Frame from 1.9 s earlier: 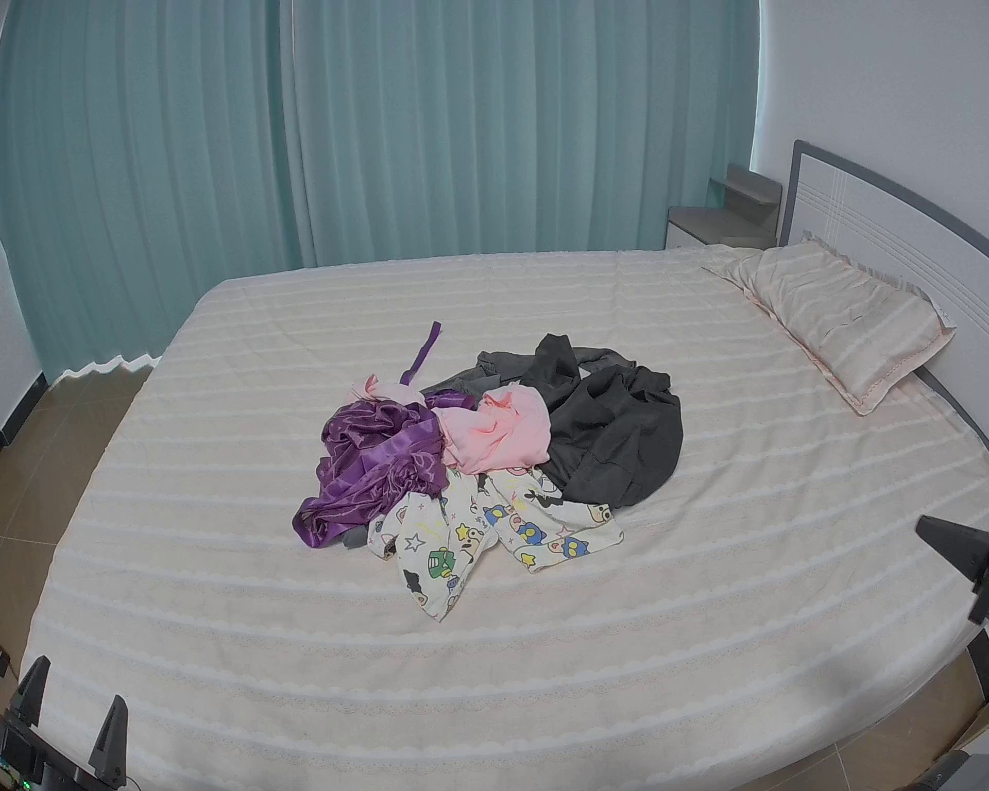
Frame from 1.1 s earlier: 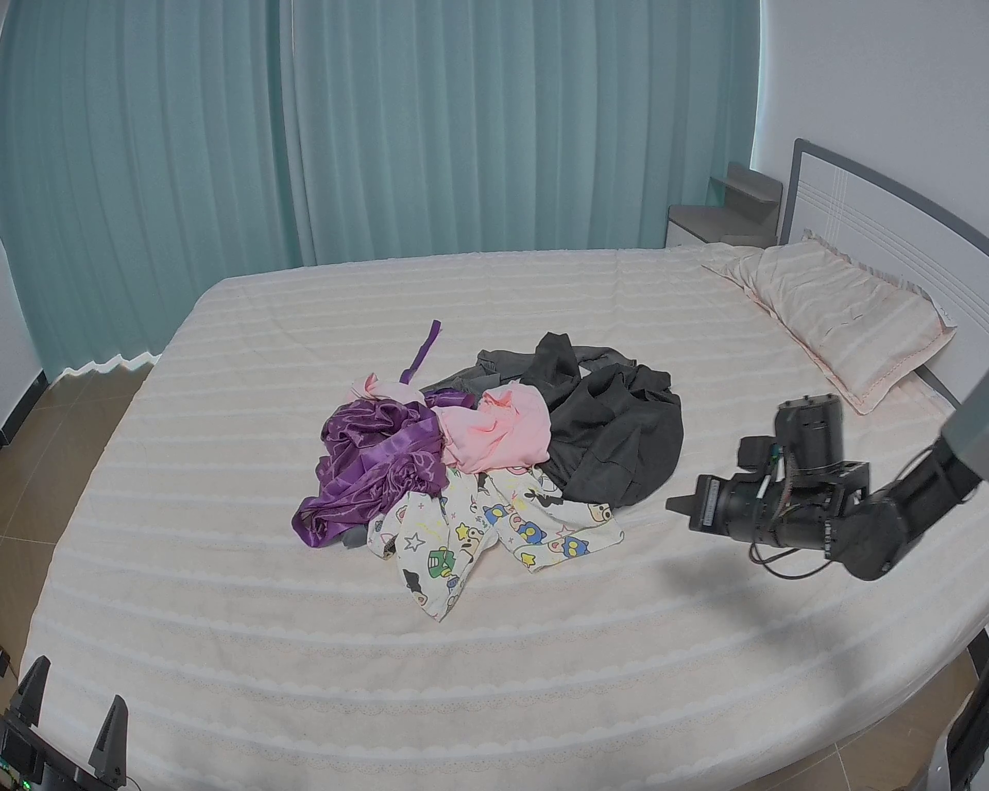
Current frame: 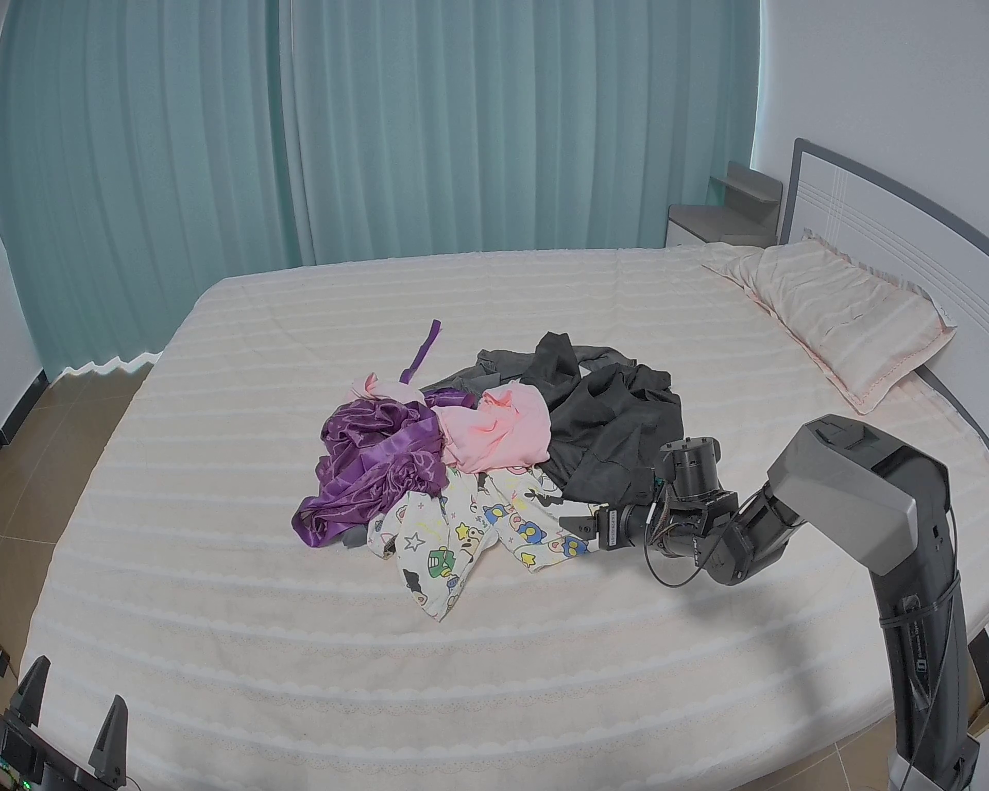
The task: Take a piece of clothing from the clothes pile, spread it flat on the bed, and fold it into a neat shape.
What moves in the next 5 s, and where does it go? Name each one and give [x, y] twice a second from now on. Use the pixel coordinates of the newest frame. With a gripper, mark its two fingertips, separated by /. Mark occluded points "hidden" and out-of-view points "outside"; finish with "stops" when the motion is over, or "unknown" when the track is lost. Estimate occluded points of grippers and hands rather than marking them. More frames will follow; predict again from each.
white cartoon-print shirt: [485, 525] [484, 525] [491, 528] [515, 539] [555, 573] [594, 607] [609, 600] [607, 564] [606, 532] [606, 514] [606, 503]
pink garment: [485, 428] [485, 428] [488, 428] [498, 433] [500, 451] [501, 469] stops
robot's left gripper: [47, 659]/[118, 697] [47, 659]/[118, 697] [47, 659]/[118, 697] [47, 659]/[118, 697] [47, 659]/[118, 697] [50, 655]/[120, 695] [81, 579]/[146, 642] [257, 547]/[334, 603] [397, 574]/[486, 605] [426, 576]/[514, 593] [452, 590]/[537, 609]
robot's right gripper: [565, 519]/[619, 510] [565, 525]/[577, 522] [579, 529]/[582, 529] [622, 569]/[624, 570] [667, 569]/[668, 569] [758, 537]/[757, 535] [775, 492]/[773, 490] [737, 416]/[736, 417] [705, 277]/[705, 280] [688, 278]/[689, 281] [685, 253]/[685, 257]

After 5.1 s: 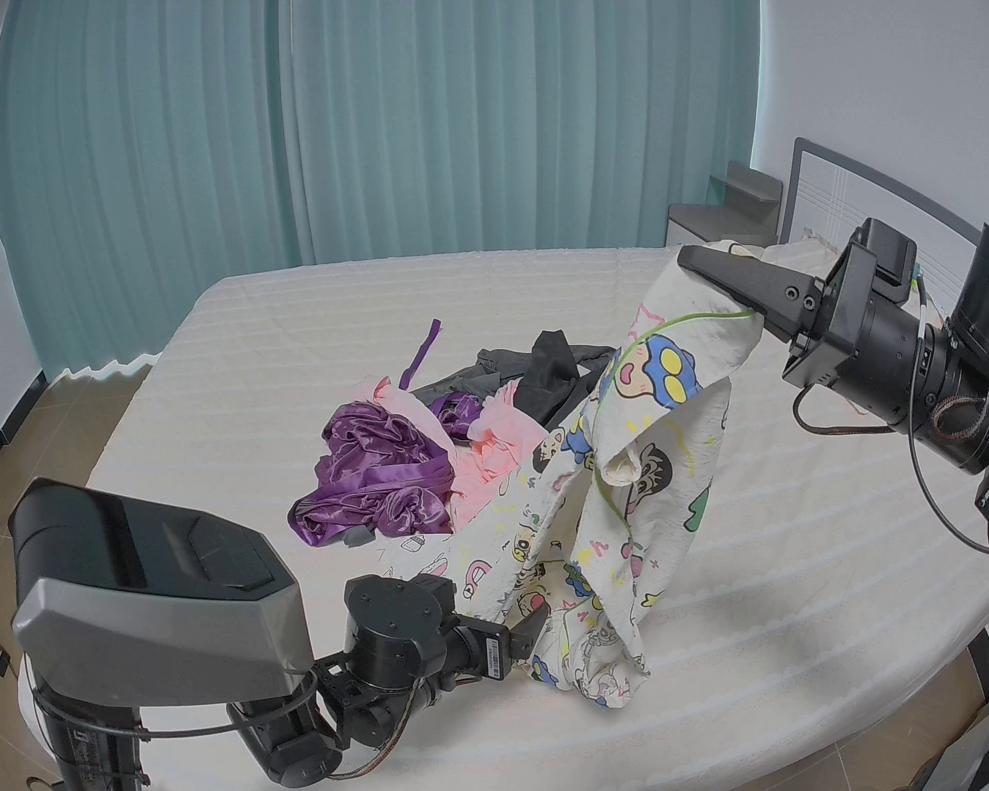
white cartoon-print shirt: [606, 501] [606, 491] [600, 460] [589, 468] [584, 459] [584, 461] [595, 519] [565, 563] [550, 514] [540, 547] [550, 596]
robot's left gripper: [453, 587]/[538, 605] [457, 581]/[540, 588] [447, 578]/[530, 582] [441, 622]/[528, 634] [455, 635]/[539, 644] [465, 628]/[543, 630] [449, 631]/[452, 630] [358, 524]/[361, 523] [284, 362]/[288, 360] [287, 409]/[290, 406] [346, 487]/[349, 485]
robot's right gripper: [684, 254]/[684, 257] [688, 230]/[688, 234] [683, 164]/[683, 169] [648, 179]/[649, 183] [631, 154]/[632, 159] [631, 158]/[632, 162] [676, 238]/[677, 242] [700, 443]/[701, 445] [794, 207]/[794, 212] [771, 392]/[772, 395] [734, 458]/[735, 460]

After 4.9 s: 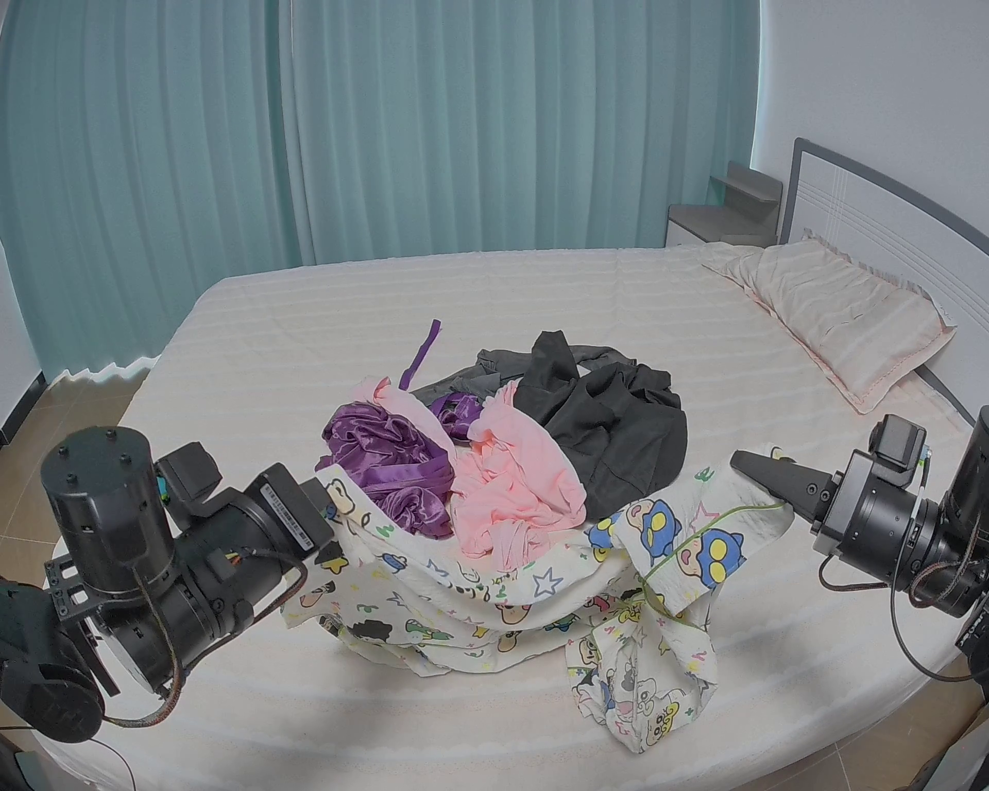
white cartoon-print shirt: [549, 595] [554, 603] [554, 598] [550, 588] [544, 585] [536, 586] [530, 588] [526, 592] [521, 595] [516, 596] [546, 582]
pink garment: [502, 476] [503, 474] [504, 463] [495, 455] [452, 452] [390, 447] [329, 446] [271, 449] [219, 453] [196, 457] [210, 435]
robot's left gripper: [337, 476]/[340, 474] [363, 511]/[367, 509] [366, 510]/[369, 508] [365, 496]/[368, 494] [360, 478]/[363, 475] [356, 471]/[358, 468] [350, 461]/[353, 459] [349, 459]/[352, 456] [349, 460]/[352, 457] [342, 452]/[344, 449] [318, 449]/[320, 446]
robot's right gripper: [737, 459]/[737, 461] [714, 485]/[714, 487] [713, 486]/[713, 488] [723, 472]/[724, 474] [731, 455]/[731, 457] [738, 446]/[739, 448] [749, 431]/[750, 433] [751, 426]/[751, 428] [748, 430]/[748, 432] [749, 442]/[749, 444] [801, 413]/[800, 415]

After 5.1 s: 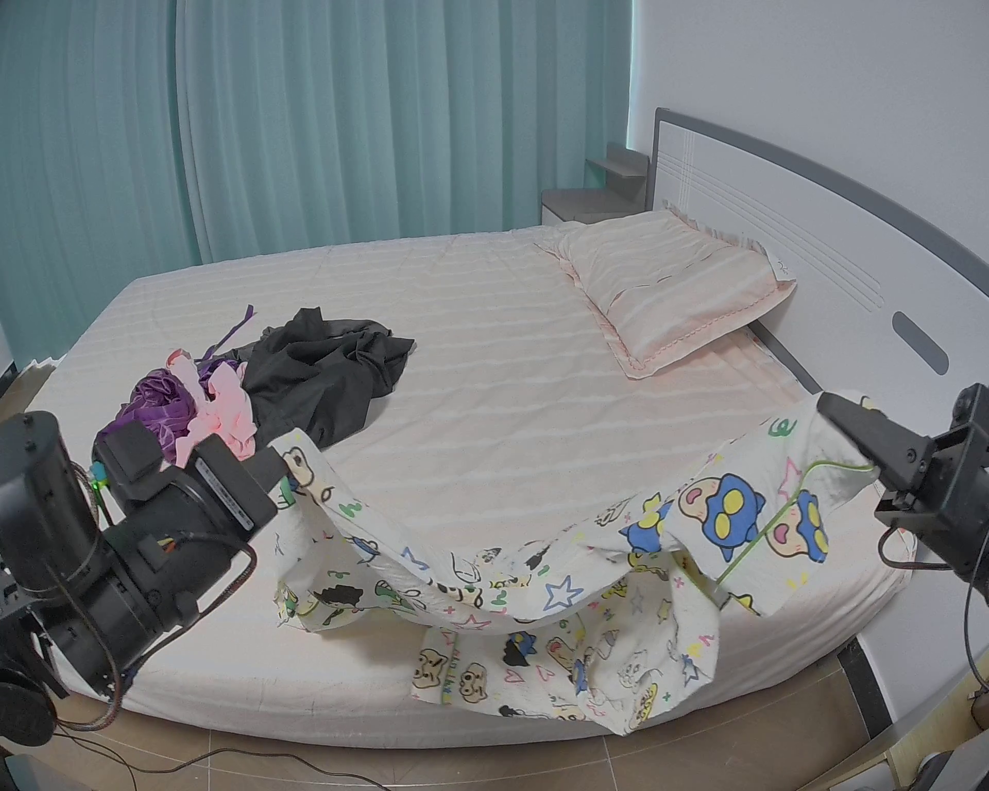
white cartoon-print shirt: [553, 578] [578, 545] [518, 548] [521, 498] [535, 526] [539, 555] [543, 584] [546, 605] [547, 614] [550, 622] [550, 624]
pink garment: [213, 430] [233, 395] [236, 392] [229, 404] [211, 435] [200, 461] [189, 487] [181, 503] stops
robot's left gripper: [302, 445]/[305, 442] [198, 423]/[200, 420] [197, 391]/[199, 387] [287, 366]/[289, 363] [336, 372]/[338, 369] [367, 394]/[370, 392] [380, 429]/[382, 426] [384, 449]/[386, 447] [365, 477]/[403, 437] [324, 472]/[366, 422] [318, 483]/[360, 435]
robot's right gripper: [825, 399]/[824, 400] [892, 269]/[889, 272] [807, 220]/[807, 223] [752, 222]/[753, 225] [737, 251]/[738, 253] [715, 277]/[716, 280] [689, 332]/[691, 334] [675, 369]/[676, 371] [664, 359]/[687, 392] [680, 361]/[710, 403] [693, 355]/[717, 408]

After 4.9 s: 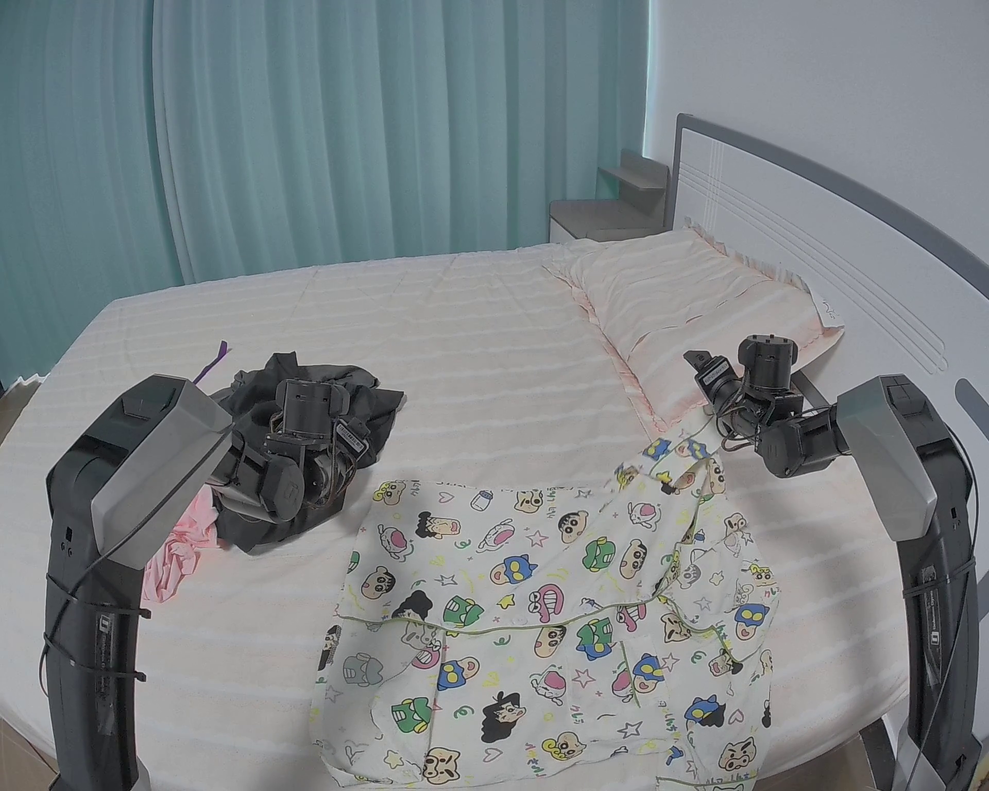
robot's left gripper: [318, 480]/[360, 432] [306, 486]/[348, 433] [294, 522]/[333, 462] [297, 598]/[326, 533] [300, 616]/[329, 553] [301, 621]/[329, 557] [302, 622]/[329, 558] [301, 622]/[329, 558] [301, 621]/[329, 557] [301, 622]/[329, 558] [311, 633]/[341, 570]
robot's right gripper: [690, 358]/[718, 407] [696, 364]/[721, 418] [717, 463]/[754, 500] [765, 550]/[799, 564] [743, 543]/[775, 557] [733, 536]/[765, 552] [729, 543]/[762, 560] [743, 553]/[745, 554] [783, 525]/[784, 526] [780, 519]/[798, 532] [782, 490]/[816, 520]

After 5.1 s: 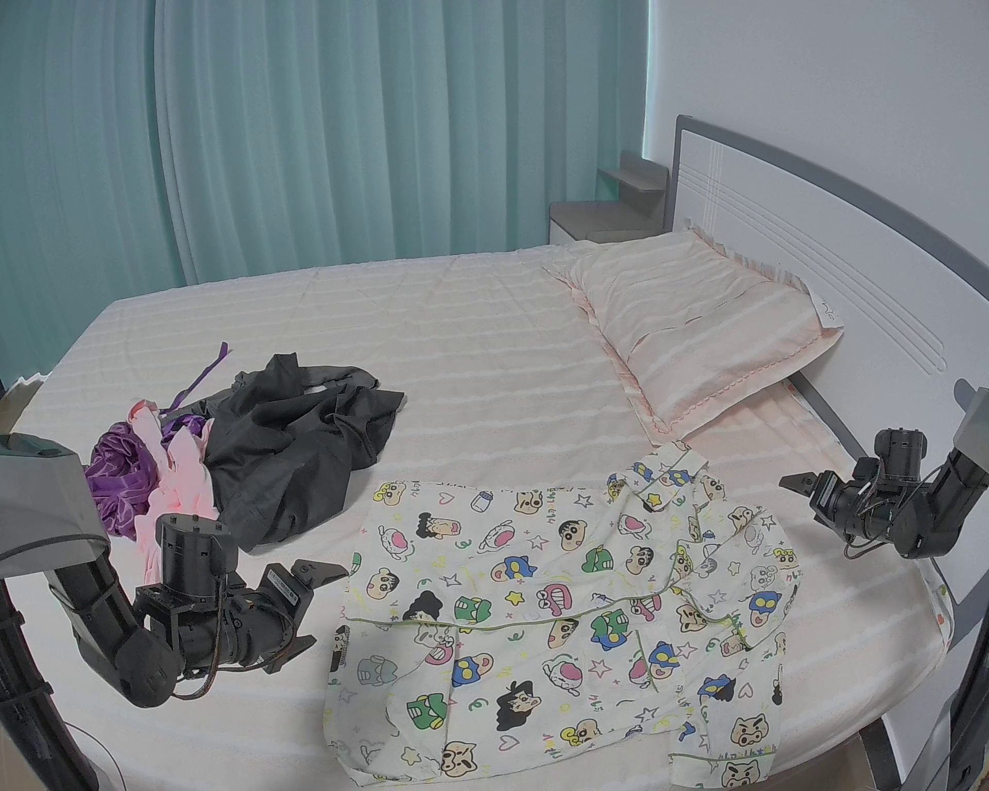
white cartoon-print shirt: [562, 620] [561, 596] [561, 591] [561, 589] [561, 589] [560, 589] [556, 589] stops
pink garment: [179, 504] [187, 485] stops
robot's left gripper: [313, 635]/[344, 572] [334, 653]/[369, 592] [382, 665]/[442, 626] [393, 677]/[460, 648] [384, 676]/[451, 646] [410, 654]/[413, 653] [366, 612]/[368, 610] [348, 591]/[351, 589] [339, 588]/[341, 586] [323, 601]/[350, 580] [287, 616]/[330, 566]
robot's right gripper: [782, 484]/[816, 517] [738, 499]/[765, 552] [722, 514]/[747, 567] [724, 508]/[748, 562] [724, 507]/[748, 561] [727, 503]/[751, 558] stops

